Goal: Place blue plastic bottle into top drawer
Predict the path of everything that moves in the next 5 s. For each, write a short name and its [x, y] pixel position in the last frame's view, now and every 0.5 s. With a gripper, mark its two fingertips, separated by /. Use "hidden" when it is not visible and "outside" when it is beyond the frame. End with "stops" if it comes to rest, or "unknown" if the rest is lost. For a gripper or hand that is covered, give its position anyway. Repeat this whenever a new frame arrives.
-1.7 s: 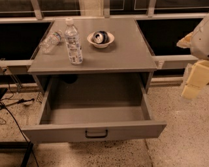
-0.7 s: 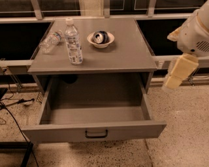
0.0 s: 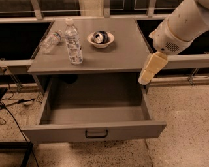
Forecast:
robot gripper: [142, 82]/[150, 36] [139, 77]/[149, 34] [130, 69]/[142, 30] [118, 59]/[133, 23] [106, 54]/[122, 21] [96, 53]/[111, 22] [91, 53]/[105, 23] [89, 54]/[103, 23] [87, 55]/[100, 25] [82, 56]/[95, 27] [78, 56]/[90, 27]

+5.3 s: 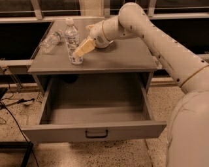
clear plastic bottle with white cap and blue-white label: [73, 42] [73, 42] [73, 42] [73, 41] [73, 41] [72, 39] [72, 34] [79, 36] [87, 43] [91, 54] [95, 65]
robot gripper: [75, 56]/[86, 28] [71, 55]/[81, 30] [67, 52]/[74, 35] [67, 50]/[73, 36] [66, 50]/[72, 37] [66, 49]/[72, 36] [66, 45]/[72, 31] [73, 48]/[78, 34] [81, 56]/[87, 41] [84, 67]/[90, 52] [86, 76]/[93, 61]

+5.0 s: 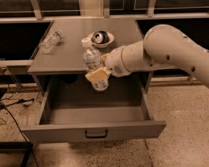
clear plastic bottle with white cap and blue-white label: [95, 65] [95, 64] [95, 65] [97, 68] [99, 74] [100, 81] [102, 88] [101, 90] [101, 93] [100, 96] [101, 97]
robot gripper: [86, 76]/[93, 61] [86, 76]/[93, 59] [87, 76]/[93, 60] [89, 79]/[95, 63] [91, 83]/[97, 68] [93, 89]/[99, 76] [94, 96]/[100, 83] [93, 97]/[100, 84] [93, 100]/[99, 88] [93, 103]/[99, 90] [93, 103]/[99, 91]

